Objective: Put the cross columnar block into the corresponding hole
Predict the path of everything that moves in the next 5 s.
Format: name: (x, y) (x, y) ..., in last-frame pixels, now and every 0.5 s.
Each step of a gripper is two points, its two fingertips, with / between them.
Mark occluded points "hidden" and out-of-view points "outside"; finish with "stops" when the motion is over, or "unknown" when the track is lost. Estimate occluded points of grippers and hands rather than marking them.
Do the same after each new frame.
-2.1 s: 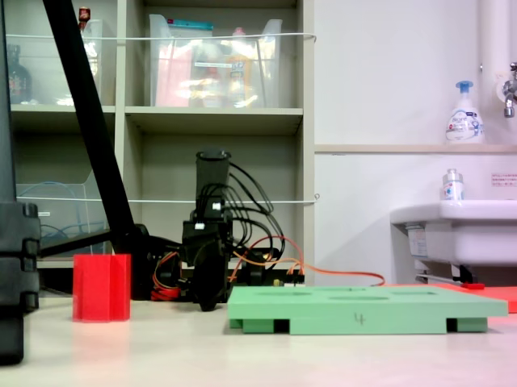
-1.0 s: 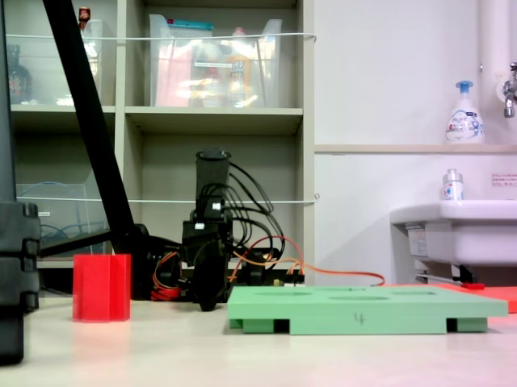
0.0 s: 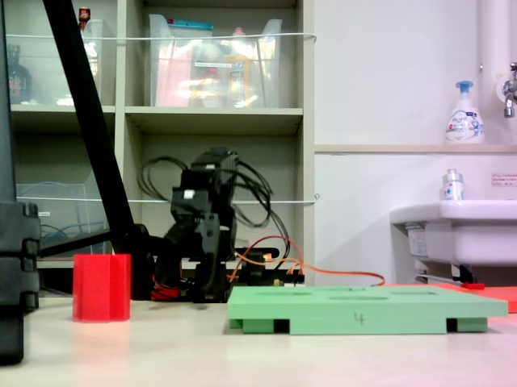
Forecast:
black robot gripper: (160, 281)/(199, 293) (155, 225)/(205, 235) (135, 190)/(205, 219) (152, 189)/(226, 215) (155, 190)/(229, 216) (115, 190)/(187, 222) (76, 187)/(147, 223) (63, 184)/(134, 219) (58, 189)/(133, 223) (52, 195)/(129, 230) (57, 202)/(136, 236)

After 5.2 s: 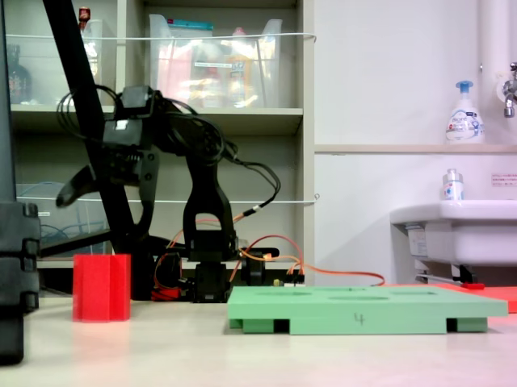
black robot gripper: (59, 205)/(138, 239) (58, 217)/(139, 250) (69, 230)/(144, 252) (82, 237)/(155, 253) (85, 235)/(157, 251) (75, 224)/(150, 250) (65, 212)/(144, 248) (61, 222)/(139, 256) (53, 250)/(132, 282) (53, 268)/(132, 300) (52, 270)/(131, 302)

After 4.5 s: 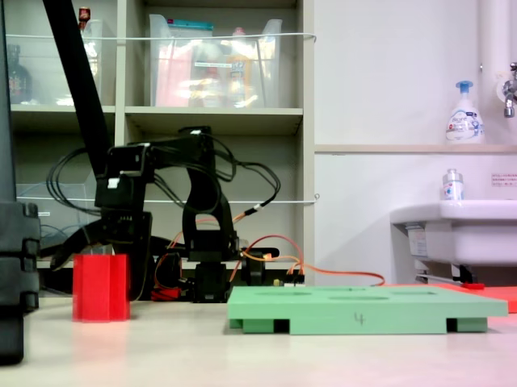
red cross-shaped block: (102, 288) (102, 288) (102, 286) (112, 274) (124, 253) (145, 233) (191, 227) (251, 227) (292, 225) (318, 228) (336, 238)
black robot gripper: (53, 268)/(132, 300) (52, 270)/(131, 302) (60, 268)/(132, 291) (82, 257)/(148, 269) (101, 235)/(161, 247) (121, 215)/(181, 230) (166, 211)/(226, 223) (225, 213)/(284, 221) (264, 214)/(322, 214) (288, 220)/(347, 213) (305, 231)/(363, 223)

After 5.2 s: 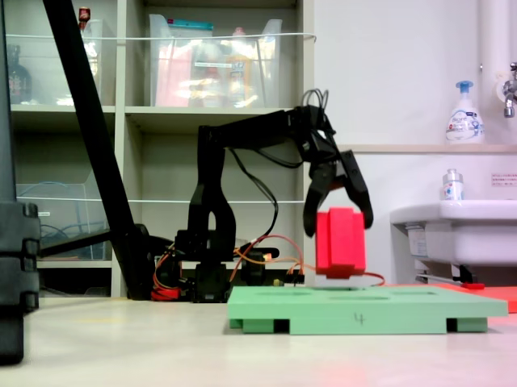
red cross-shaped block: (340, 243) (334, 254) (332, 260) (333, 263) (336, 266) (341, 277) (341, 281) (339, 285) stops
black robot gripper: (310, 236)/(368, 228) (305, 246)/(363, 239) (303, 247)/(361, 241) (304, 248)/(362, 243) (309, 249)/(366, 246) (316, 259)/(372, 254) (310, 262)/(371, 259) (285, 261)/(368, 270) (261, 235)/(350, 238) (205, 210)/(284, 233) (146, 208)/(194, 251)

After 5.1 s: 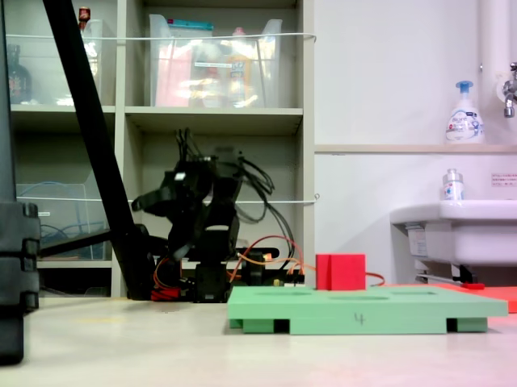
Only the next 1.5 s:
black robot gripper: (134, 208)/(175, 255) (150, 241)/(178, 273) (165, 274)/(180, 291) (181, 306)/(183, 309)

